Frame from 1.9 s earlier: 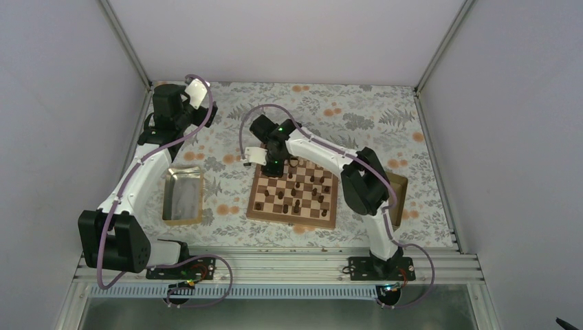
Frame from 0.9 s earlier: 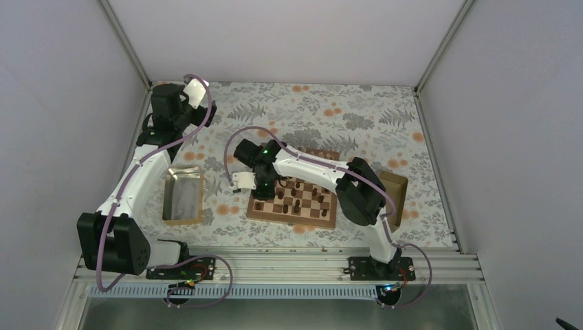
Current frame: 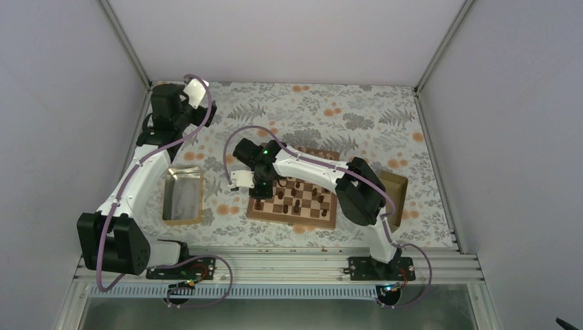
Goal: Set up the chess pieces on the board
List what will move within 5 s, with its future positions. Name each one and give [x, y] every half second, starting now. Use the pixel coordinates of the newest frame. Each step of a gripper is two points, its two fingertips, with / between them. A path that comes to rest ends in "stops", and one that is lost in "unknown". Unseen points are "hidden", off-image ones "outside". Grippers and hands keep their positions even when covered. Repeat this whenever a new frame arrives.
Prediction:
robot's right gripper: [256, 198]/[256, 192] [261, 194]/[261, 186] [265, 190]/[265, 183] [267, 195]/[267, 188] [267, 194]/[267, 191] [270, 194]/[270, 192] [271, 196]/[271, 194] [270, 199]/[270, 194] [272, 194]/[273, 184] [279, 191]/[280, 181] [280, 196]/[281, 186]

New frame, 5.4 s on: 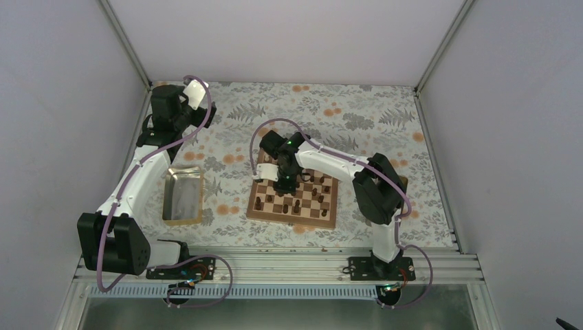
dark chess piece: [280, 193] [279, 198] [277, 204] stops
robot's right gripper: [280, 192]/[281, 190] [279, 192]/[279, 189] [277, 205]/[277, 203] [276, 206]/[276, 204] [276, 207]/[276, 204] [276, 208]/[276, 201] [271, 203]/[271, 194] [261, 196]/[262, 188] [259, 199]/[259, 191] [258, 202]/[258, 194] [258, 200]/[258, 197]

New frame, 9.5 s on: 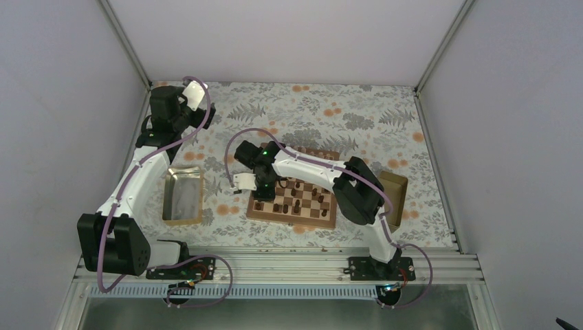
robot's right gripper: [260, 198]/[260, 196] [260, 197]/[260, 195] [261, 195]/[261, 193] [261, 197]/[261, 191] [262, 190]/[262, 181] [303, 164]/[307, 155] [295, 172]/[298, 165] [290, 176]/[293, 169] [289, 176]/[291, 171] [289, 175]/[289, 173] [288, 167]/[288, 166]

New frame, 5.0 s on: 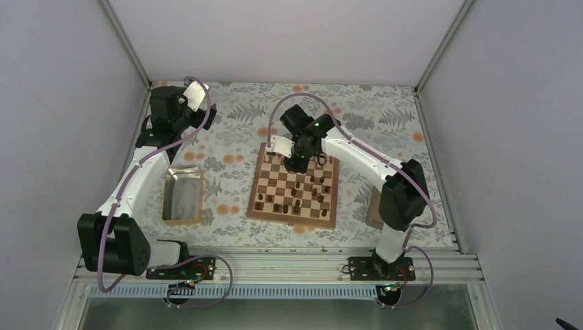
robot's right gripper: [287, 167]/[288, 166] [282, 190]/[283, 188] [280, 196]/[280, 194] [277, 196]/[277, 194] [277, 197]/[277, 194] [277, 198]/[277, 194] [278, 199]/[279, 192] [289, 179]/[291, 169] [297, 180]/[299, 171] [298, 185]/[300, 176] [299, 184]/[300, 181]

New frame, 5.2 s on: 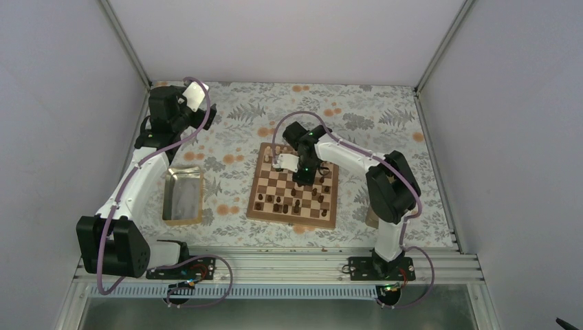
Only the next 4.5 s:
dark pawn: [299, 184] hidden hidden hidden [287, 200] stops
robot's right gripper: [300, 183]/[301, 181] [293, 182]/[293, 179] [287, 193]/[287, 190] [288, 198]/[289, 195] stops

